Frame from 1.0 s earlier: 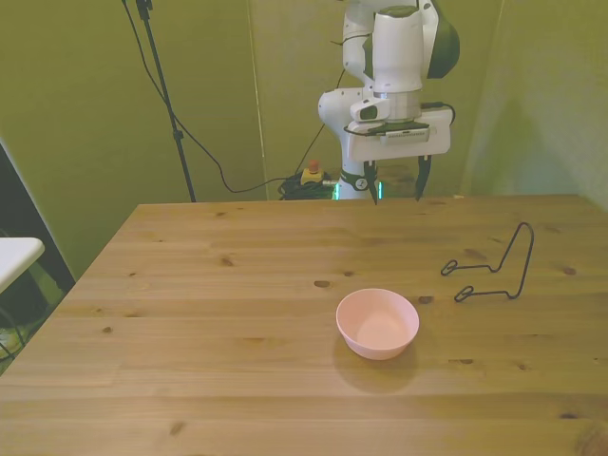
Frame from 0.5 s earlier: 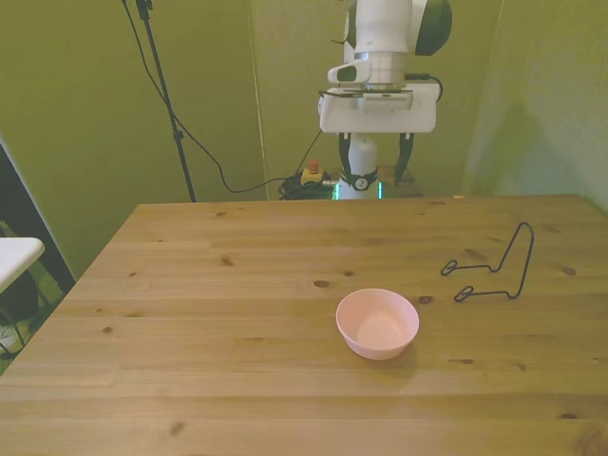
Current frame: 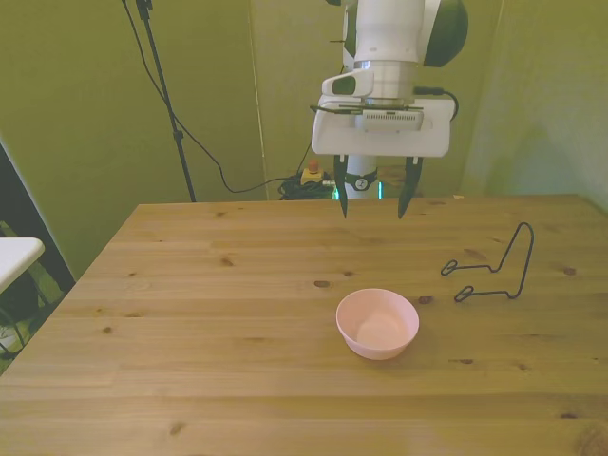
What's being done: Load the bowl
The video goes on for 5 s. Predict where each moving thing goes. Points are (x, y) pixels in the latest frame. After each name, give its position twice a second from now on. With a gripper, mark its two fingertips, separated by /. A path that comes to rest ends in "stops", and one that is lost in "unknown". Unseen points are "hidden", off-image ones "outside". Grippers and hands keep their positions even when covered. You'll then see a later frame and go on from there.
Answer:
pink bowl: (377, 324) (377, 324) (377, 324) (376, 324) (374, 324) (369, 317) (401, 269) (437, 244) (470, 238) (484, 239) (491, 248)
gripper: (345, 206)/(395, 207) (373, 270)/(426, 272) (373, 309)/(424, 313) (373, 317)/(423, 321) (383, 321)/(412, 323) (395, 321)/(403, 322) (407, 278)/(408, 278) (465, 233)/(465, 233) (502, 220)/(502, 220) (504, 217)/(504, 217) (509, 222)/(509, 222)

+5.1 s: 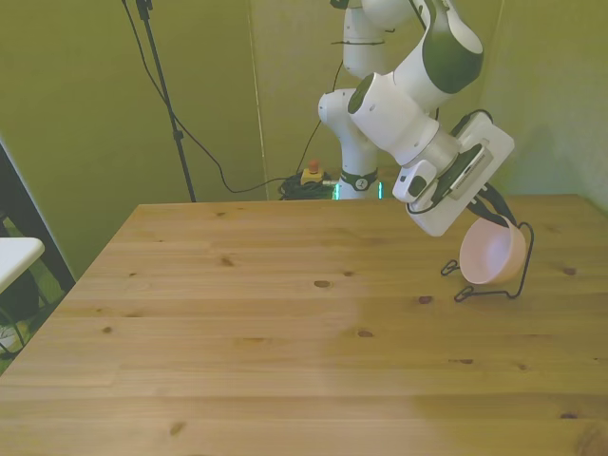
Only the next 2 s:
gripper: (509, 224)/(509, 224) (509, 231)/(509, 231) (508, 233)/(508, 233) (500, 232)/(509, 221) (438, 204)/(462, 183)

